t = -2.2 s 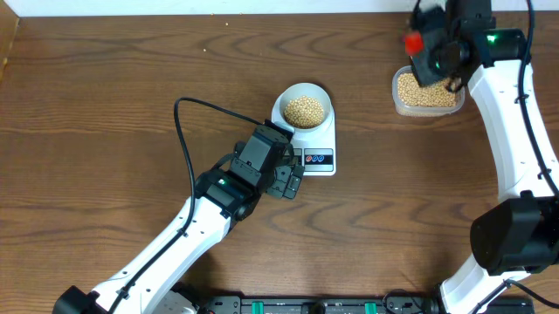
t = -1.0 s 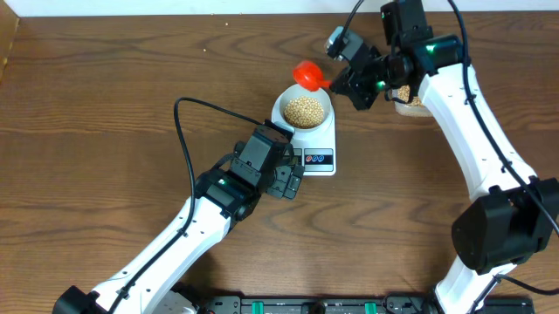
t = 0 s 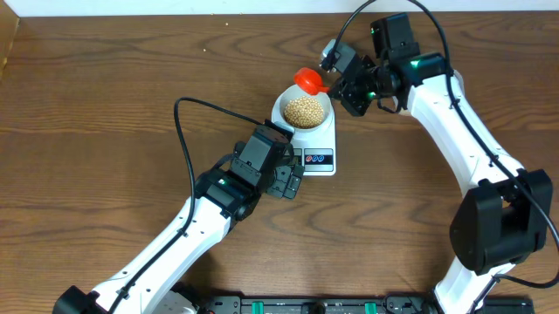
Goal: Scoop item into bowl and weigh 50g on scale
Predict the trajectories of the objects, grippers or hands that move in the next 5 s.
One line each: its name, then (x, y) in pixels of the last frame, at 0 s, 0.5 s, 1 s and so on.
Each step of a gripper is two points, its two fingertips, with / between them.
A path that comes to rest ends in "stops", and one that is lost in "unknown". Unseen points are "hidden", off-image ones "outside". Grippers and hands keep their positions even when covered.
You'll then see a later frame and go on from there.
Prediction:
red measuring scoop: (314, 84) (315, 90) (315, 96) (313, 101) (316, 102) (313, 106) (312, 105) (309, 102) (311, 98) (312, 93) (316, 82)
robot's right gripper: (328, 93)/(328, 93) (328, 100)/(328, 100) (329, 102)/(329, 102) (326, 107)/(326, 107) (329, 108)/(329, 108) (325, 112)/(325, 112) (323, 112)/(323, 112) (322, 109)/(322, 109) (328, 105)/(328, 105) (327, 101)/(327, 101) (328, 92)/(328, 92)

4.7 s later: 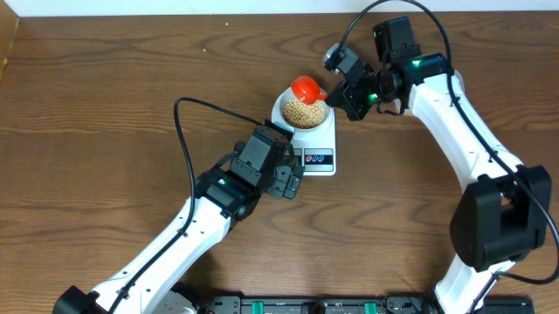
red measuring scoop: (312, 92) (318, 76) (362, 57) (414, 65) (455, 76) (449, 75) hidden (441, 75) (422, 76) (443, 75) (445, 90)
robot's right gripper: (327, 99)/(327, 99) (334, 86)/(334, 86) (380, 67)/(380, 67) (433, 88)/(433, 88) (463, 88)/(463, 88) (455, 94)/(455, 94) (460, 94)/(460, 94) (449, 93)/(449, 93) (413, 92)/(413, 92) (446, 83)/(446, 83) (440, 98)/(444, 102)

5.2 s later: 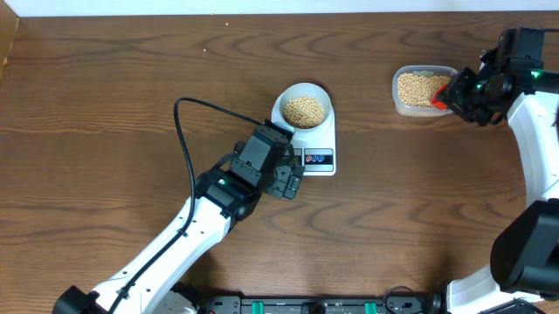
red measuring scoop: (445, 98) (439, 101) (434, 103) stops
robot's right gripper: (439, 95)/(448, 103) (437, 92)/(451, 105) (433, 95)/(451, 113) (422, 88)/(450, 108) (433, 132)/(474, 149) (450, 134)/(505, 140) (458, 156)/(520, 157) (443, 175)/(501, 175) (426, 170)/(480, 168) (419, 173)/(470, 171) (417, 175)/(467, 173)

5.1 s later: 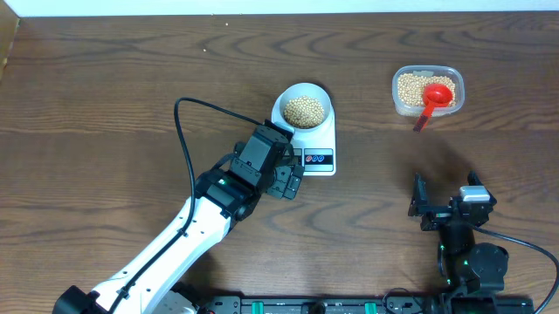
robot's left gripper: (261, 151)/(298, 167) (261, 151)/(298, 167) (261, 151)/(298, 167) (261, 151)/(298, 167) (256, 149)/(295, 167) (217, 140)/(263, 152) (168, 161)/(215, 161) (131, 181)/(178, 170) (137, 183)/(182, 173) stops

